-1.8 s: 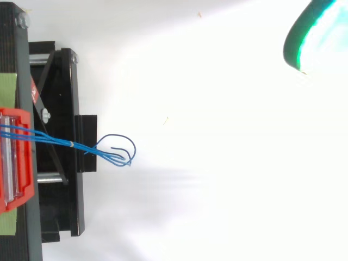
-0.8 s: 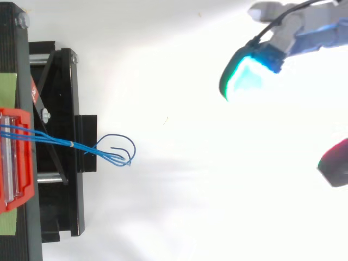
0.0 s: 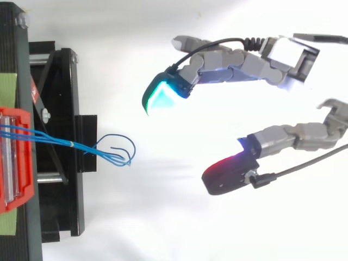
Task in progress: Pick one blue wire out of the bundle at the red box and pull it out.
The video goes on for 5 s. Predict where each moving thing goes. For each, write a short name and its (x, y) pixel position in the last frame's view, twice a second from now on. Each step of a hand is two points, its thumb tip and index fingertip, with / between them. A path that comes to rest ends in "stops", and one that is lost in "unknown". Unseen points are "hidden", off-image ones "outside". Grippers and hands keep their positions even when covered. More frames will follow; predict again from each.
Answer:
blue wire: (71, 144) (71, 144) (71, 144) (71, 144) (72, 146) (73, 143) (75, 145) (76, 148) (77, 149) (77, 150) (79, 152)
blue wire with looped end: (82, 146) (82, 146) (82, 146) (82, 146) (84, 150) (85, 146) (86, 149) (88, 151) (88, 152) (89, 153) (91, 154)
blue wire: (65, 144) (65, 144) (65, 144) (65, 144) (67, 145) (67, 143) (69, 145) (70, 147) (71, 148) (72, 150) (74, 151)
robot hand with glowing fingertips: (203, 165)/(157, 116) (164, 158)/(129, 114) (124, 162)/(92, 121) (105, 175)/(75, 138) (93, 185)/(67, 154) (90, 179)/(64, 150) (85, 171)/(64, 153) (80, 163)/(63, 156) (77, 159)/(66, 159) (76, 161)/(70, 162) (81, 163)/(76, 164)

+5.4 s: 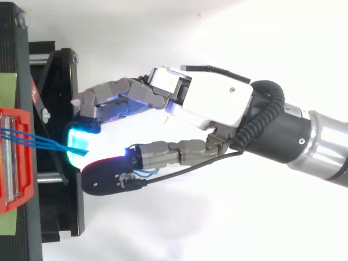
blue wire: (81, 152) (85, 147) (87, 145) (88, 144) (88, 142) (88, 141) (89, 140) (89, 139) stops
blue wire with looped end: (92, 153) (97, 149) (98, 146) (99, 145) (99, 144) (99, 143) stops
blue wire: (76, 151) (80, 147) (82, 145) (82, 144) (82, 143) (83, 142) (83, 141) (83, 141) (83, 140) (83, 143) (84, 148)
robot hand with glowing fingertips: (85, 162)/(81, 164) (95, 159)/(91, 159) (101, 157)/(95, 156) (102, 156)/(95, 154) (102, 156)/(96, 153) (102, 156)/(97, 153) (102, 156)/(98, 152) (102, 155)/(99, 151) (102, 155)/(99, 150) (104, 161)/(101, 151) (106, 167)/(103, 153)

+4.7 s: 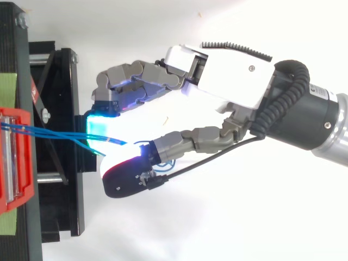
blue wire: (90, 137) (91, 139) (90, 130) (90, 127) (90, 130) (91, 137) (93, 144) (94, 150) (96, 155) (95, 149) (94, 149)
blue wire with looped end: (100, 140) (102, 142) (101, 133) (101, 130) (101, 132) (102, 140) (104, 148) (106, 155) (108, 160) (107, 155) (107, 155)
blue wire: (83, 146) (85, 150) (84, 132) (84, 130) (84, 132) (85, 140) (86, 147) (88, 154) (89, 159) stops
robot hand with glowing fingertips: (105, 165)/(101, 151) (107, 169)/(104, 154) (103, 161)/(93, 141) (98, 150)/(94, 137) (98, 149)/(94, 140) (99, 155)/(91, 147) (100, 160)/(88, 154) (101, 165)/(87, 160) (101, 168)/(88, 165) (99, 161)/(89, 162) (100, 161)/(88, 163)

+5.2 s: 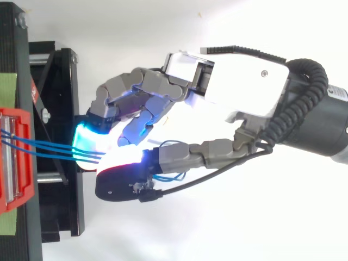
blue wire: (95, 153) (94, 157) (94, 148) (94, 157) (96, 148) (98, 153) (98, 152) (97, 146) (98, 147) (97, 144) (97, 144)
blue wire with looped end: (107, 158) (105, 165) (105, 154) (104, 166) (107, 157) (113, 160) (113, 159) (111, 156) (111, 158) (107, 159) (106, 161)
blue wire: (89, 161) (87, 165) (87, 159) (86, 170) (88, 163) (90, 166) (90, 169) (89, 168) (89, 165) stops
robot hand with glowing fingertips: (102, 165)/(87, 165) (109, 178)/(84, 167) (102, 163)/(85, 161) (108, 189)/(87, 170) (98, 173)/(95, 165) (101, 172)/(90, 167) (100, 169)/(88, 167) (98, 162)/(87, 163) (100, 164)/(88, 165) (100, 166)/(89, 162) (102, 176)/(91, 163)

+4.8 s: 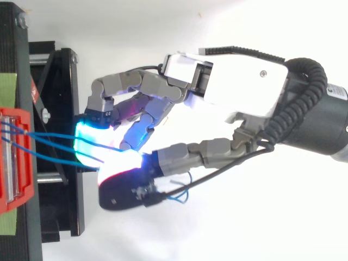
blue wire with looped end: (107, 163) (104, 159) (104, 160) (102, 163) (98, 164) (92, 158) (86, 152) (83, 150) (82, 151) (80, 146) (79, 147)
blue wire: (88, 166) (85, 164) (79, 160) (76, 158) (75, 158) (74, 159) (74, 160) (72, 162) (71, 163) (65, 147) (65, 149)
robot hand with glowing fingertips: (103, 173)/(90, 163) (100, 181)/(93, 164) (102, 175)/(91, 163) (106, 179)/(90, 163) (110, 188)/(92, 164) (105, 184)/(95, 164) (101, 179)/(98, 165) (97, 174)/(97, 167) (95, 168)/(92, 168) (97, 171)/(103, 167) (97, 173)/(102, 169)

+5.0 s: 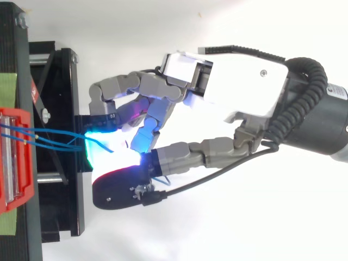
blue wire: (95, 141) (94, 142) (93, 142) (93, 141) (94, 139) (95, 142) (103, 137) (116, 117) stops
robot hand with glowing fingertips: (97, 173)/(102, 169) (93, 162)/(94, 165) (93, 161)/(93, 165) (93, 161)/(93, 164) (94, 161)/(95, 163) (96, 164)/(96, 166) (127, 160)/(123, 162) (169, 136)/(162, 138) stops

